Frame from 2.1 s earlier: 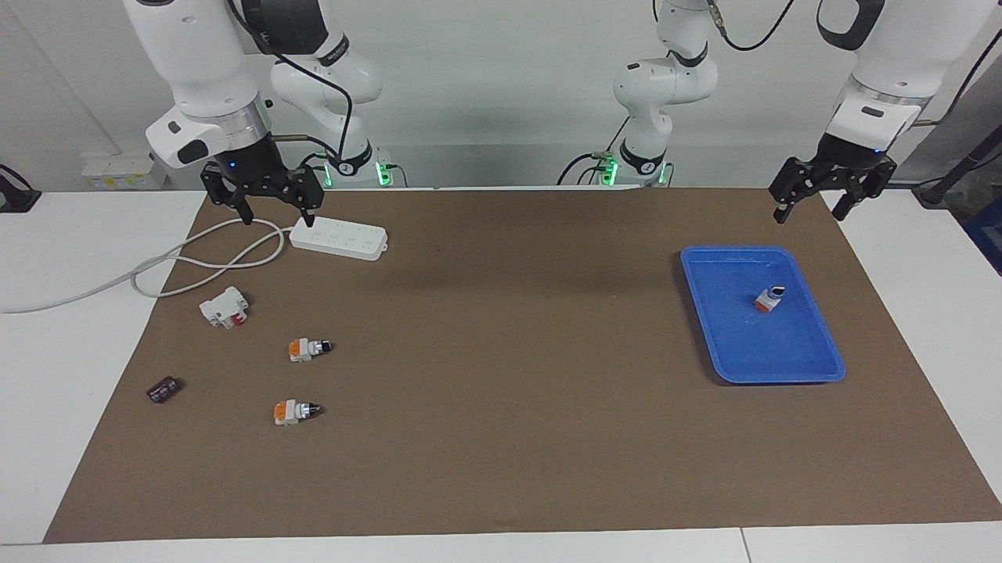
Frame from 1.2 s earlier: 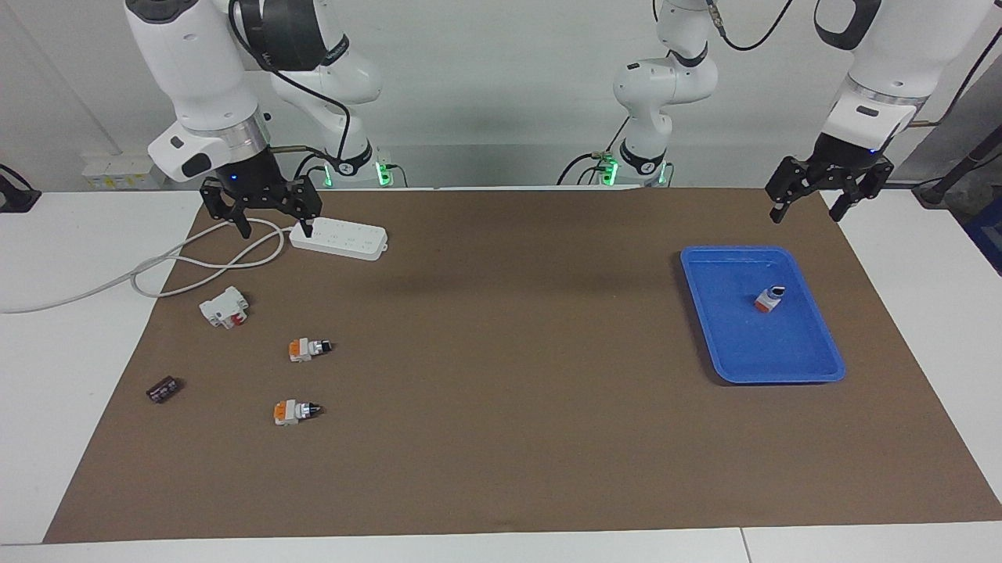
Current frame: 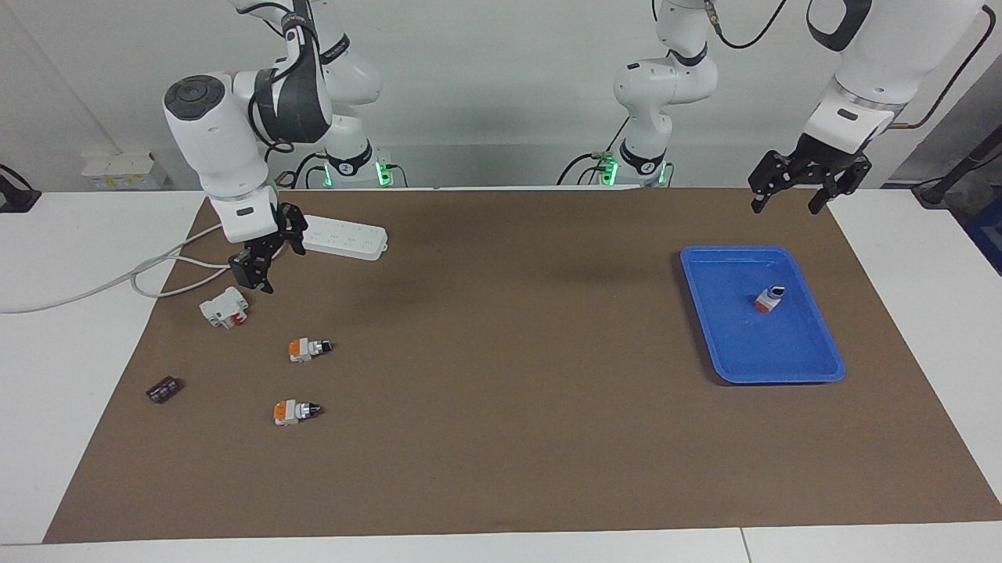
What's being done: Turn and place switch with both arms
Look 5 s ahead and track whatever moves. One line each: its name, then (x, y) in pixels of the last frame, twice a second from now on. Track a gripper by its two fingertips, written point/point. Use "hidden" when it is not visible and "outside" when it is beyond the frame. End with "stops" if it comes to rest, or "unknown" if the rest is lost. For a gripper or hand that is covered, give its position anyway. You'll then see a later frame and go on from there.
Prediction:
white and orange switch with black knob: (310, 349) (310, 349) (310, 349) (310, 349) (310, 348) (310, 347) (315, 343) (344, 331) (382, 317) (411, 290) (436, 273)
robot's left gripper: (758, 209)/(811, 210) (755, 210)/(808, 210) (754, 209)/(807, 209) (753, 209)/(805, 210) (751, 209)/(803, 210) (750, 209)/(803, 210) (749, 210)/(801, 210) (749, 212)/(797, 214) (738, 211)/(777, 217) (750, 216)/(779, 223) (736, 218)/(759, 222)
robot's right gripper: (269, 291)/(299, 255) (281, 324)/(289, 286) (296, 351)/(293, 316) (302, 360)/(297, 326) (304, 366)/(299, 332) (306, 363)/(303, 339) (309, 359)/(308, 343) (337, 348)/(338, 331) (374, 335)/(377, 316) (401, 304)/(406, 285) (423, 290)/(429, 271)

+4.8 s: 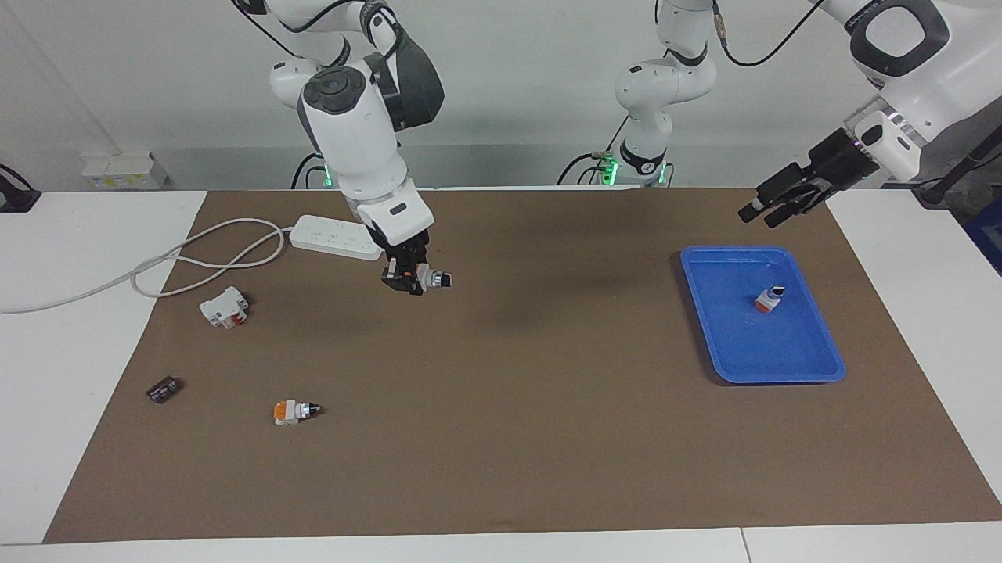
white and orange switch with black knob: (429, 278) (447, 264) (475, 249) (499, 233) (517, 215) stops
robot's left gripper: (744, 218)/(768, 224) (731, 218)/(755, 222) (731, 218)/(755, 222) (719, 219)/(741, 220) (685, 223)/(700, 219) (646, 220)/(653, 210) (593, 214)/(599, 202) (562, 217)/(568, 204) (565, 224)/(568, 209) (542, 222)/(542, 208) (537, 218)/(538, 206)
robot's right gripper: (417, 293)/(422, 274) (436, 280)/(441, 261) (467, 265)/(468, 247) (489, 253)/(488, 234) (511, 232)/(510, 214) stops

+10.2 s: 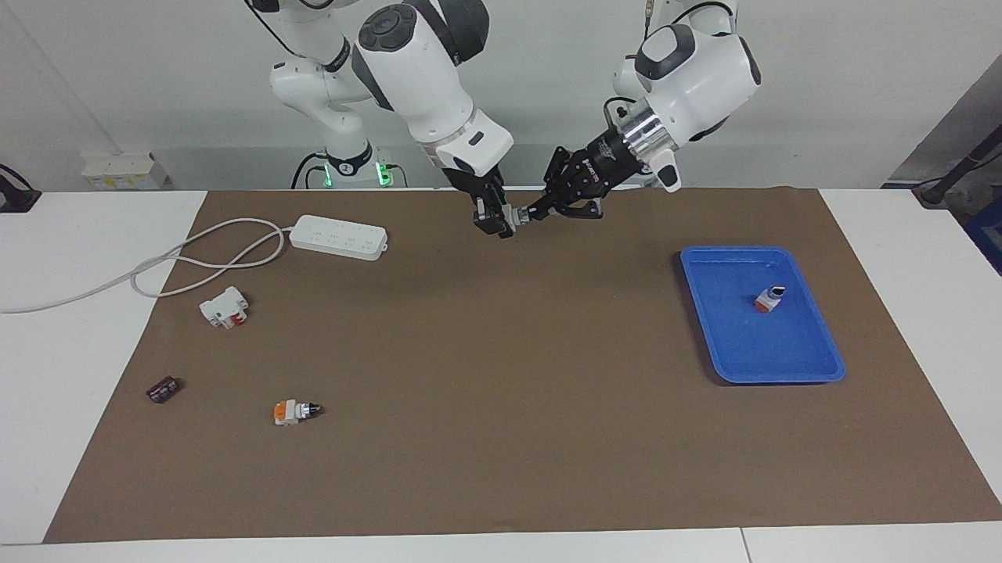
white and orange switch with black knob: (517, 216) (518, 218) (519, 219) (520, 221) (520, 222) (524, 229) (540, 253) (571, 266) (645, 278) (727, 281) (754, 281)
robot's left gripper: (534, 217)/(532, 213) (537, 218)/(534, 213) (538, 219)/(534, 214) (540, 221)/(536, 216) (540, 221)/(536, 216) (540, 221)/(536, 217) (559, 241)/(555, 237) (586, 252)/(581, 249) (662, 265)/(658, 262) (762, 269)/(759, 265) (773, 272)/(774, 269)
robot's right gripper: (507, 236)/(507, 217) (509, 237)/(508, 219) (510, 238)/(509, 220) (511, 241)/(510, 222) (511, 241)/(511, 223) (511, 241)/(511, 223) (508, 239)/(506, 199) (495, 238)/(499, 197) (413, 242)/(439, 199) (357, 249)/(407, 219) (305, 246)/(363, 236)

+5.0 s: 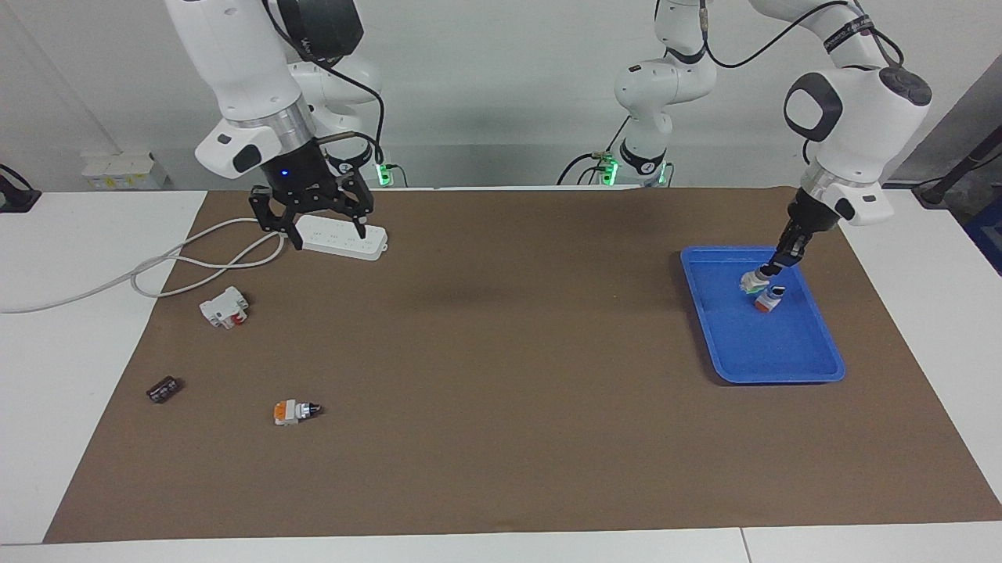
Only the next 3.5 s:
white and orange switch with black knob: (755, 281) (745, 289) (737, 294) stops
robot's left gripper: (773, 273)/(773, 270) (757, 284)/(760, 282) (745, 291)/(748, 289) (747, 294)/(758, 286) (765, 274)/(782, 265) (760, 226)/(788, 220) (765, 177)/(802, 173) (774, 185)/(813, 183)
robot's right gripper: (302, 246)/(360, 236) (263, 235)/(317, 240) (246, 229)/(298, 240) stops

